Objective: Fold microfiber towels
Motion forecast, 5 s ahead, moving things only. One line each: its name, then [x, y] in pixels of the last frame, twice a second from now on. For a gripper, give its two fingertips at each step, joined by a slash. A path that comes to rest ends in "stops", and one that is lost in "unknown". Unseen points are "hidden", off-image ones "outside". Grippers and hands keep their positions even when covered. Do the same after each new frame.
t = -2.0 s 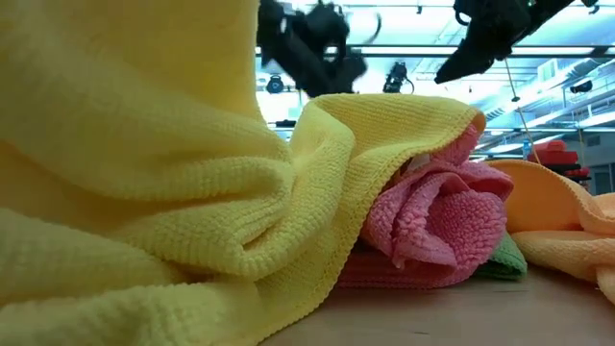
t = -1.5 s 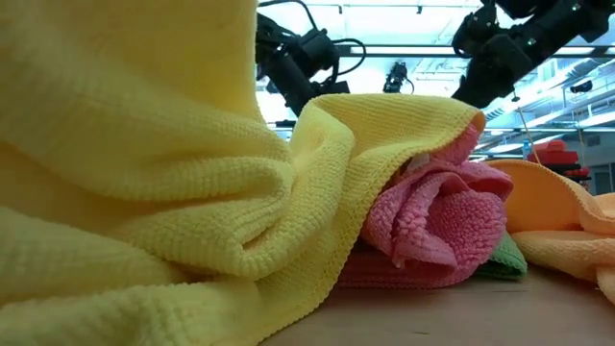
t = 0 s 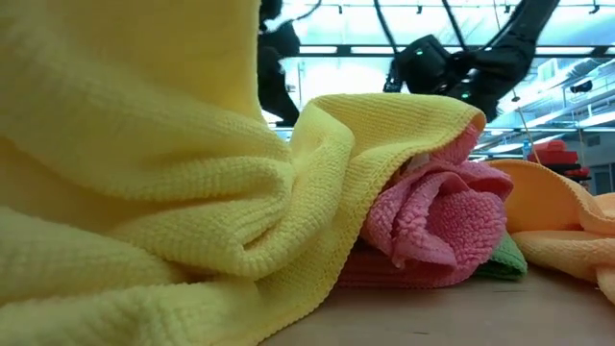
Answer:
robot's left gripper: [305, 125]/[306, 124] [295, 119]/[295, 118] [296, 119]/[296, 118] [310, 120]/[310, 119] [350, 150]/[354, 154] [360, 174]/[367, 184] [356, 182]/[358, 186] [353, 197]/[353, 198] [363, 179]/[364, 179] [361, 178]/[362, 178] [384, 173]/[390, 183]
robot's right gripper: [349, 190]/[349, 183] [344, 213]/[344, 204] [351, 226]/[352, 215] [375, 208]/[374, 208] [385, 170]/[385, 170] [374, 174]/[374, 175] [375, 173]/[375, 173] [378, 154]/[376, 157] [406, 225]/[403, 224] [412, 225]/[409, 225] [417, 228]/[414, 228]

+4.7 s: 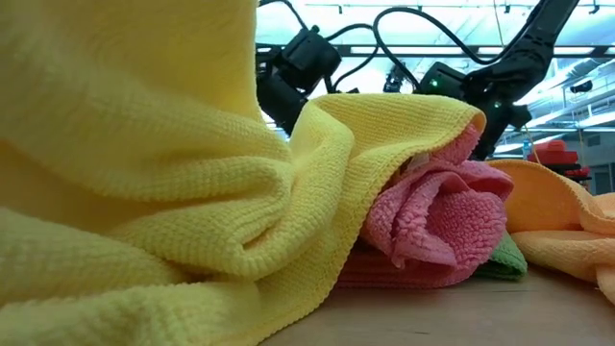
robot's left gripper: [372, 179]/[375, 181] [378, 182]/[387, 192] [371, 194]/[377, 201] [368, 198]/[375, 204] [363, 191]/[369, 198] [371, 156]/[375, 159] [356, 172]/[359, 176] [337, 137]/[338, 141] [313, 134]/[315, 136] [316, 120]/[318, 122] [331, 135]/[333, 140]
robot's right gripper: [415, 227]/[412, 227] [418, 217]/[415, 218] [412, 151]/[409, 153] [397, 193]/[396, 192] [410, 226]/[410, 223] [407, 193]/[407, 192] [391, 196]/[386, 193] [393, 214]/[380, 191] [389, 229]/[378, 202] [384, 230]/[378, 219] [386, 195]/[385, 194]

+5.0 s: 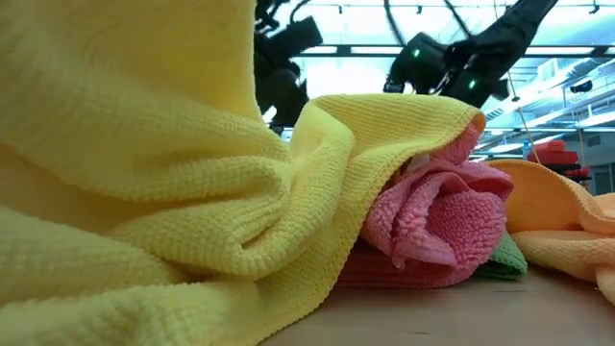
robot's left gripper: [331, 135]/[333, 140] [365, 163]/[372, 177] [357, 184]/[362, 192] [359, 179]/[360, 180] [364, 162]/[366, 163] [371, 151]/[373, 152] [374, 142]/[375, 142] [371, 137]/[373, 137] [368, 143]/[372, 143] [374, 164]/[377, 167] [408, 166]/[404, 182]
robot's right gripper: [386, 195]/[385, 194] [388, 186]/[387, 186] [376, 181]/[375, 181] [391, 164]/[383, 162] [417, 162]/[407, 158] [441, 181]/[436, 172] [429, 159]/[424, 151] [414, 118]/[412, 113] [418, 134]/[417, 135] [419, 180]/[419, 180] [400, 177]/[400, 178]

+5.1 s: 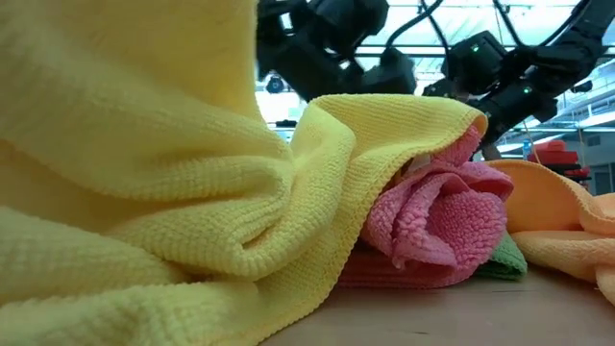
robot's left gripper: [414, 162]/[410, 178] [419, 173]/[409, 188] [409, 178]/[396, 192] [405, 154]/[401, 165] [384, 100]/[385, 103] [371, 108]/[371, 110] [367, 143]/[367, 144] [361, 146]/[361, 147] stops
robot's right gripper: [399, 181]/[399, 182] [396, 181]/[396, 182] [401, 177]/[400, 178] [393, 171]/[393, 172] [392, 119]/[392, 119] [429, 122]/[429, 121] [386, 174]/[386, 173] [389, 222]/[386, 219] [399, 208]/[392, 196] [398, 202]/[397, 199] [399, 187]/[398, 185]

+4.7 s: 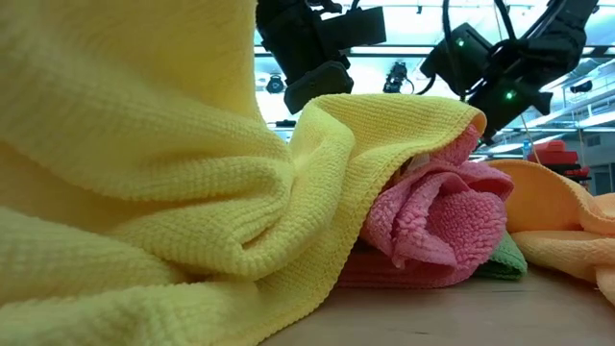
robot's left gripper: [361, 147]/[361, 147] [361, 146]/[361, 147] [361, 146]/[362, 148] [362, 147]/[362, 148] [362, 147]/[362, 148] [352, 152]/[352, 153] [343, 156]/[343, 158] [341, 156]/[341, 156] [329, 156]/[329, 157] [311, 126]/[311, 127] [246, 150]/[246, 151]
robot's right gripper: [395, 190]/[395, 189] [407, 200]/[405, 199] [420, 222]/[418, 220] [427, 217]/[415, 205] [428, 172]/[423, 167] [397, 192]/[397, 191] [389, 220]/[395, 222] [393, 219]/[393, 219] [391, 156]/[391, 157] [378, 132]/[378, 133] [374, 110]/[374, 110]

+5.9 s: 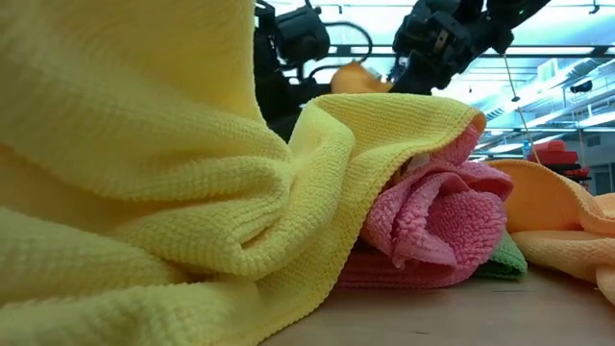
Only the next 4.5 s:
orange microfiber towel: [373, 117] [388, 99] [360, 98] [327, 104] [281, 106] [256, 131] hidden hidden hidden hidden
robot's left gripper: [309, 169]/[309, 169] [332, 149]/[332, 149] [294, 106]/[294, 106] [259, 146]/[259, 146] [230, 123]/[230, 123] [196, 115]/[196, 115] [188, 110]/[189, 110] [185, 112]/[185, 112] stops
robot's right gripper: [387, 96]/[387, 98] [402, 81]/[401, 82] [364, 85]/[363, 86] [336, 87]/[336, 88] [287, 85]/[287, 86] [254, 110]/[254, 111] [242, 149]/[243, 150] [254, 168]/[255, 169] [249, 167]/[250, 168] [244, 189]/[245, 190]

